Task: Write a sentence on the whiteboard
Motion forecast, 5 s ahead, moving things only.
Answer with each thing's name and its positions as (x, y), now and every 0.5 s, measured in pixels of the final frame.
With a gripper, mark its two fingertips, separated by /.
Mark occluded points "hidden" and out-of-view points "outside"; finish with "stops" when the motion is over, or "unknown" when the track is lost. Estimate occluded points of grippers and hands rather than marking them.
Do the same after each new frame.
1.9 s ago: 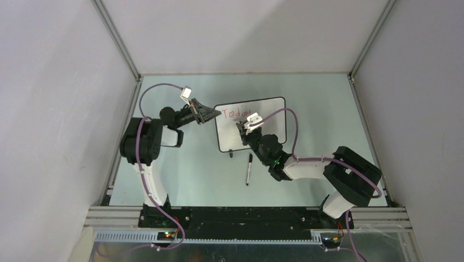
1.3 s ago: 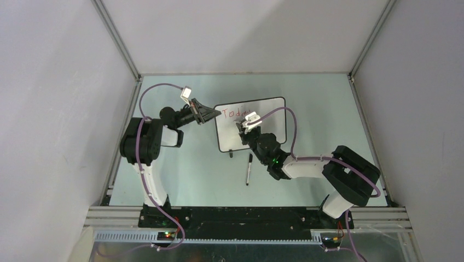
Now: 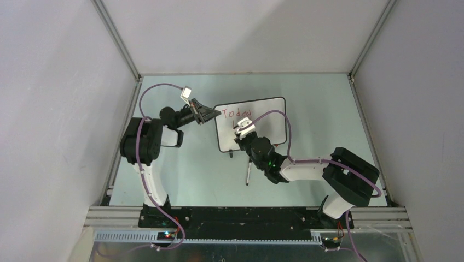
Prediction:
red marker: (237, 130) (238, 128) (238, 127) (239, 126) (239, 127) (238, 128) (238, 128) (240, 129) (245, 130) stops
robot's right gripper: (237, 128)/(238, 127) (237, 126)/(238, 126) (237, 125)/(239, 124) (239, 124)/(241, 123) (239, 127)/(241, 126) (238, 128)/(239, 127) (237, 127)/(238, 127) (237, 127)/(239, 126) (245, 131)/(246, 130) (247, 127)/(248, 126) (242, 127)/(243, 127)

